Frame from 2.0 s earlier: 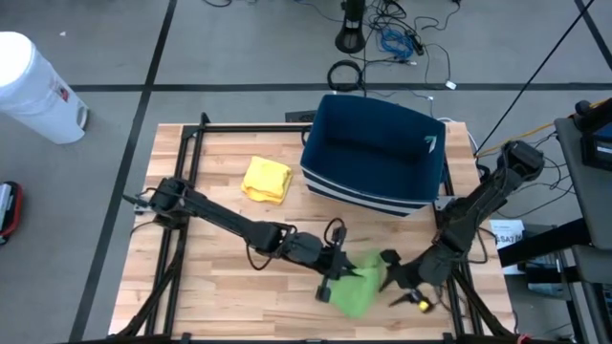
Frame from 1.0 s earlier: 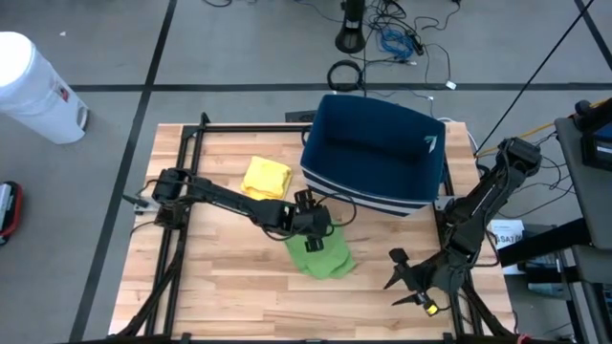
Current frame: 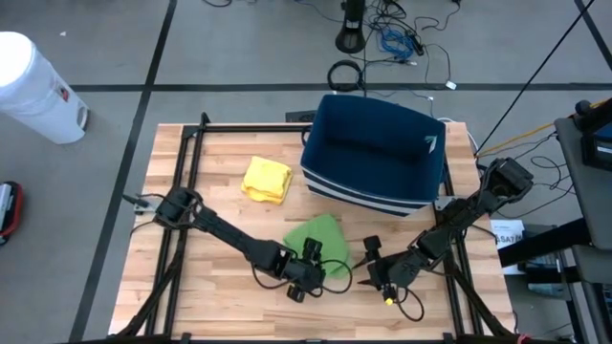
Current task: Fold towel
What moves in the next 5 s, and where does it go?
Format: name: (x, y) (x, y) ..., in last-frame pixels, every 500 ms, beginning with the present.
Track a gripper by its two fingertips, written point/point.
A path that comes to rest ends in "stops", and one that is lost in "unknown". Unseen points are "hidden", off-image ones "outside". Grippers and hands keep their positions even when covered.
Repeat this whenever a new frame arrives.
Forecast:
robot's left gripper: (324, 261)/(319, 277) (326, 255)/(324, 266) (330, 261)/(328, 271) (332, 255)/(330, 268) (331, 248)/(329, 262) (335, 256)/(334, 259) (331, 248)/(331, 249) (315, 229)/(315, 230) (315, 211)/(313, 216) (324, 227)/(321, 240) (317, 271)/(311, 283)
robot's right gripper: (358, 281)/(354, 268) (357, 281)/(354, 268) (353, 274)/(351, 263) (351, 269)/(349, 263) (350, 268)/(348, 257) (351, 259)/(351, 258) (358, 265)/(358, 265) (359, 267)/(359, 267) (360, 268)/(360, 268) (359, 269)/(359, 269) (362, 269)/(359, 257)

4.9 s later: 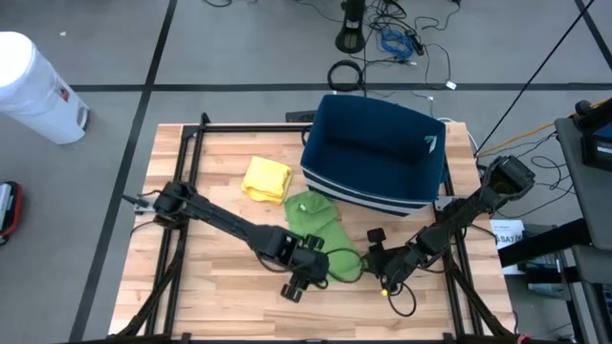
robot's left gripper: (318, 267)/(313, 280) (320, 273)/(316, 285) (324, 276)/(320, 288) (329, 277)/(325, 289) (334, 278)/(330, 290) (337, 277)/(333, 289) (344, 260)/(342, 273) (349, 249)/(349, 261) (350, 241)/(351, 253) (352, 234)/(352, 246) (349, 217)/(351, 229)
robot's right gripper: (361, 269)/(359, 261) (363, 286)/(359, 274) (357, 285)/(353, 275) (353, 277)/(351, 274) (351, 281)/(351, 281) (347, 283)/(347, 283) (345, 282)/(345, 282) (349, 285)/(349, 285) (357, 289)/(357, 289) (358, 296)/(358, 296) (350, 292)/(350, 292)

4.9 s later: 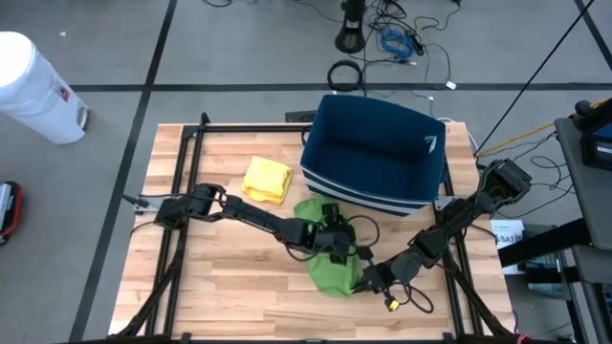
green towel: (328, 247) (329, 248) (331, 248) (333, 250) (336, 252) (338, 253) (339, 253) (340, 253) (340, 254) (345, 260) (356, 276)
robot's left gripper: (350, 220)/(351, 231) (345, 207)/(348, 218) (339, 205)/(341, 216) (334, 210)/(334, 220) (324, 205)/(326, 215) (313, 212)/(315, 223) (318, 213)/(320, 224) (319, 221)/(321, 232) (325, 223)/(325, 227) (324, 221)/(324, 222) (298, 232)/(298, 232)
robot's right gripper: (351, 292)/(351, 292) (346, 271)/(346, 271) (364, 286)/(364, 286) (366, 289)/(366, 289) (368, 290)/(368, 290) (370, 292)/(370, 292) (373, 292)/(373, 292) (372, 292)/(372, 292) (372, 292)/(372, 292) (375, 297)/(375, 297) (429, 305)/(429, 305)

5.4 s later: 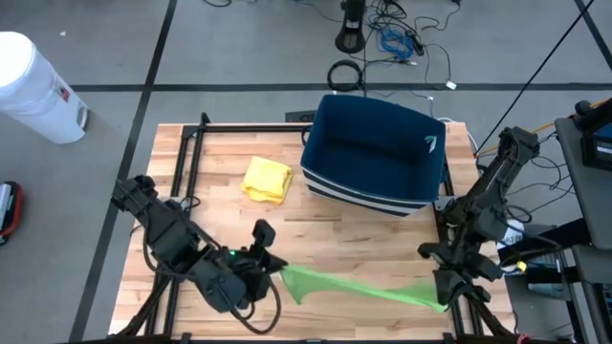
green towel: (363, 290) (367, 310) (339, 280) (346, 272) (365, 314) (346, 279) (347, 269) (350, 262) (352, 255) (355, 259) (358, 265)
robot's left gripper: (288, 262)/(288, 262) (291, 286)/(291, 286) (295, 241)/(295, 241) (301, 242)/(301, 242) (300, 300)/(300, 300) (305, 236)/(305, 236) (304, 215)/(304, 215) (316, 208)/(316, 208) (312, 217)/(312, 217) (317, 241)/(317, 241) (319, 252)/(318, 254)
robot's right gripper: (444, 311)/(444, 311) (448, 329)/(448, 329) (386, 279)/(386, 279) (396, 285)/(396, 285) (435, 312)/(435, 312) (382, 264)/(382, 264) (379, 249)/(379, 249) (387, 240)/(387, 240) (396, 241)/(396, 241) (403, 256)/(402, 255) (409, 266)/(406, 263)

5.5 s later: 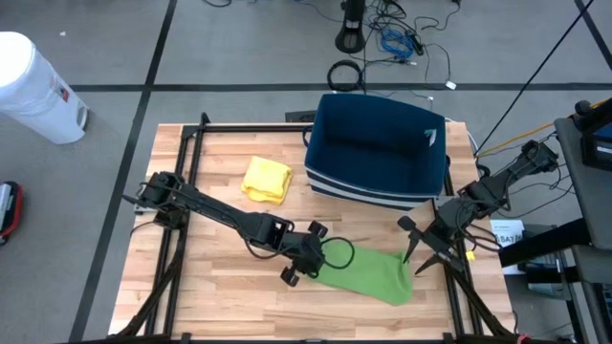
green towel: (361, 271) (360, 271) (359, 270) (358, 269) (357, 269) (356, 269) (354, 268) (361, 282) (361, 285) (353, 280) (349, 276)
robot's left gripper: (324, 256)/(319, 264) (316, 253)/(312, 262) (305, 267)/(301, 276) (298, 263)/(295, 271) (300, 265)/(296, 274) (298, 262)/(294, 272) (298, 263)/(294, 272) (301, 252)/(298, 261) (302, 246)/(299, 255) (321, 235)/(321, 244) (328, 256)/(326, 267)
robot's right gripper: (415, 273)/(404, 264) (397, 272)/(388, 262) (378, 286)/(369, 276) (336, 284)/(331, 273) (312, 284)/(309, 273) (310, 279)/(307, 268) (308, 270)/(307, 264) (315, 295)/(315, 295) (336, 288)/(336, 288) (341, 278)/(341, 278) (347, 274)/(347, 274)

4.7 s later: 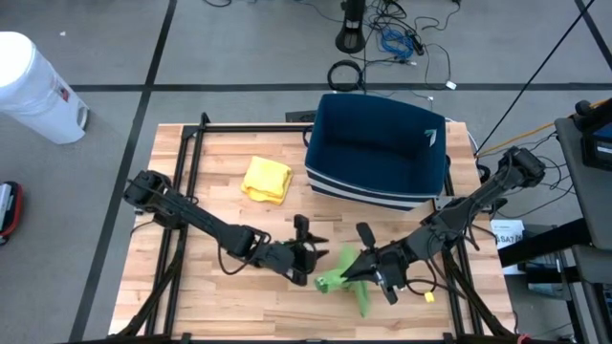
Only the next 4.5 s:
green towel: (350, 278) (349, 275) (347, 275) (344, 267) (345, 270) (344, 270) (343, 268) (343, 272) (332, 296) (314, 321)
robot's left gripper: (329, 240)/(329, 250) (333, 250)/(331, 266) (341, 259)/(337, 283) (338, 254)/(338, 280) (333, 246)/(335, 265) (333, 251)/(334, 264) (334, 245)/(336, 255) (331, 257)/(331, 257) (314, 292)/(314, 292) (310, 311)/(310, 311)
robot's right gripper: (341, 278)/(341, 278) (348, 273)/(348, 273) (346, 269)/(346, 269) (345, 264)/(345, 264) (347, 268)/(347, 268) (347, 268)/(347, 268) (347, 269)/(347, 269) (349, 274)/(349, 274) (362, 296)/(362, 296) (372, 312)/(372, 312)

